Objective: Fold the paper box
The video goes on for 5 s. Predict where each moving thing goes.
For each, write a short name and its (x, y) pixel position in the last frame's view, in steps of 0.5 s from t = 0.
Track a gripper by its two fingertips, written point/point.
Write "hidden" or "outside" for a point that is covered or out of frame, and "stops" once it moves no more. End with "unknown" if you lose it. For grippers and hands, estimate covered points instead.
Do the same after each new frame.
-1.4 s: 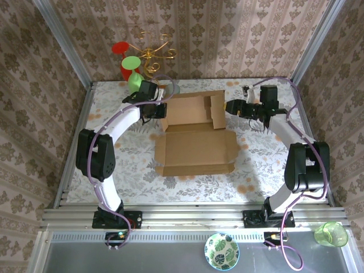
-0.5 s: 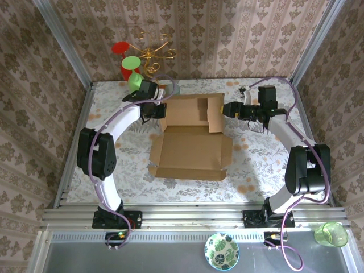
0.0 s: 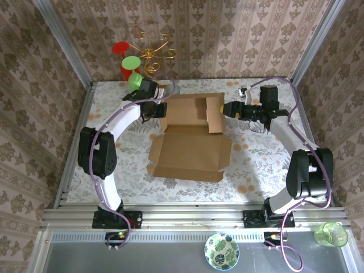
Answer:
brown cardboard box: (191, 138) (191, 140) (191, 141) (191, 143) (191, 143) (195, 141) (195, 142) stops
robot's left gripper: (164, 113)/(165, 113) (165, 114)/(165, 114) (165, 115)/(165, 115) (165, 117)/(165, 117) (165, 117)/(165, 117) (165, 118)/(166, 118) (165, 118)/(165, 118) (164, 119)/(164, 119) (162, 120)/(166, 120) (163, 123)/(167, 124) (164, 124)/(164, 124)
robot's right gripper: (220, 109)/(226, 111) (223, 107)/(230, 110) (222, 112)/(229, 113) (222, 121)/(229, 121) (221, 124)/(229, 123) (219, 121)/(226, 120) (222, 119)/(225, 118) (224, 119)/(225, 119) (224, 120)/(225, 120) stops

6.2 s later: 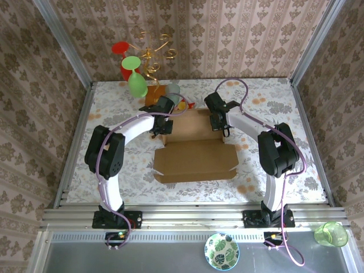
brown cardboard box: (196, 147) (194, 146) (196, 140) (203, 131) (207, 130) (208, 130) (193, 129) (183, 130) (181, 136) (180, 142) (182, 141)
robot's left gripper: (164, 130)/(164, 130) (163, 129)/(165, 130) (162, 104)/(173, 103) (161, 137)/(173, 132) (162, 142)/(175, 136) (175, 132)/(175, 132) (165, 111)/(165, 111) (169, 102)/(169, 102) (173, 109)/(173, 109) (175, 108)/(175, 108) (175, 106)/(175, 107)
robot's right gripper: (223, 124)/(224, 124) (224, 127)/(224, 127) (229, 127)/(230, 127) (242, 140)/(243, 140) (240, 146)/(240, 146) (237, 147)/(238, 148) (221, 122)/(233, 132) (218, 112)/(230, 114) (208, 108)/(219, 100) (201, 110)/(209, 102) (203, 107)/(204, 106)

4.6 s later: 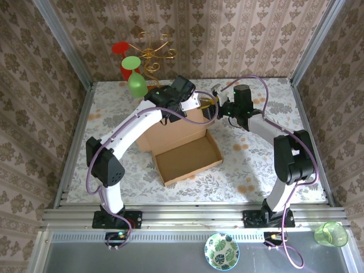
brown cardboard box: (180, 143) (183, 141) (188, 136) (191, 135) (193, 135) (195, 132) (197, 130) (197, 130) (196, 132) stops
robot's left gripper: (176, 108)/(176, 108) (174, 102)/(177, 109) (125, 108)/(139, 111) (127, 129)/(132, 126) (148, 124)/(151, 122) (156, 128)/(157, 127) (165, 123)/(166, 122) (165, 123)/(166, 122) (142, 116)/(145, 111) (150, 111)/(157, 104) (147, 111)/(157, 101)
robot's right gripper: (201, 109)/(208, 102) (203, 107)/(203, 107) (215, 108)/(215, 108) (217, 110)/(217, 110) (219, 107)/(220, 107) (224, 108)/(224, 108) (224, 108)/(224, 108) (227, 108)/(227, 108) (228, 112)/(228, 112) (226, 113)/(226, 113) (225, 114)/(225, 114)

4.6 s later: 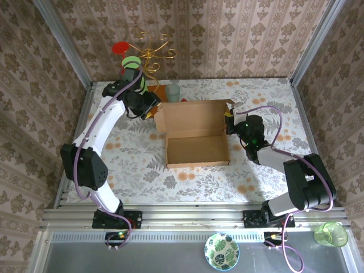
brown cardboard box: (196, 134) (195, 133) (194, 135) (196, 138) (202, 135) (203, 129) (205, 122) (209, 125) (211, 130) (213, 135) (215, 135)
robot's left gripper: (151, 113)/(159, 105) (145, 111)/(154, 100) (156, 121)/(164, 110) (162, 128)/(166, 116) (168, 128)/(170, 118) (173, 130)/(174, 118) (172, 114)/(174, 104) (176, 123)/(179, 113) (180, 129)/(185, 121) (183, 133)/(187, 128) (183, 136)/(187, 131)
robot's right gripper: (226, 113)/(226, 113) (225, 114)/(225, 114) (224, 114)/(224, 114) (223, 114)/(223, 114) (227, 113)/(227, 113) (228, 109)/(228, 109) (227, 98)/(227, 98) (228, 101)/(229, 101) (229, 110)/(234, 110) (231, 117)/(236, 118) (234, 122)/(244, 127)

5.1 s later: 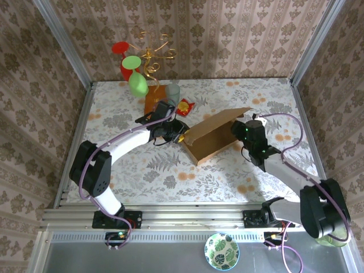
brown cardboard box: (215, 135) (215, 135) (215, 136) (214, 138) (215, 139) (215, 140) (216, 140) (217, 140) (215, 140) (207, 140) (208, 144)
robot's left gripper: (184, 136)/(188, 131) (184, 136)/(188, 131) (183, 138)/(187, 133) (183, 142)/(187, 137) (183, 146)/(190, 140) (183, 150)/(188, 146) (184, 151)/(189, 147) (188, 150)/(190, 148) (184, 151)/(184, 151) (174, 150)/(175, 150) (175, 149)/(175, 149)
robot's right gripper: (236, 124)/(245, 129) (246, 111)/(254, 118) (242, 113)/(248, 123) (238, 123)/(243, 129) (240, 141)/(245, 147) (241, 143)/(246, 150) (241, 144)/(248, 151) (242, 144)/(248, 151) (242, 127)/(253, 137) (231, 115)/(245, 122) (231, 119)/(245, 126)

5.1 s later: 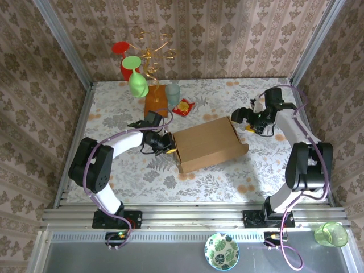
brown cardboard box: (208, 144) (209, 144) (206, 142) (203, 140) (200, 140) (198, 140) (190, 141) (183, 143) (178, 144) stops
robot's left gripper: (175, 149)/(175, 149) (174, 150)/(174, 150) (167, 149)/(172, 146) (152, 140)/(158, 130) (158, 147)/(160, 131) (172, 147)/(171, 133) (171, 147)/(170, 137) (157, 153)/(156, 143) (153, 155)/(152, 145) stops
robot's right gripper: (231, 120)/(245, 128) (225, 129)/(235, 138) (220, 129)/(226, 136) (219, 132)/(223, 140) (219, 135)/(222, 144) (218, 135)/(220, 144) (217, 130)/(222, 145) (227, 114)/(232, 122) (218, 127)/(224, 124) (213, 132)/(217, 129) (217, 132)/(217, 132)

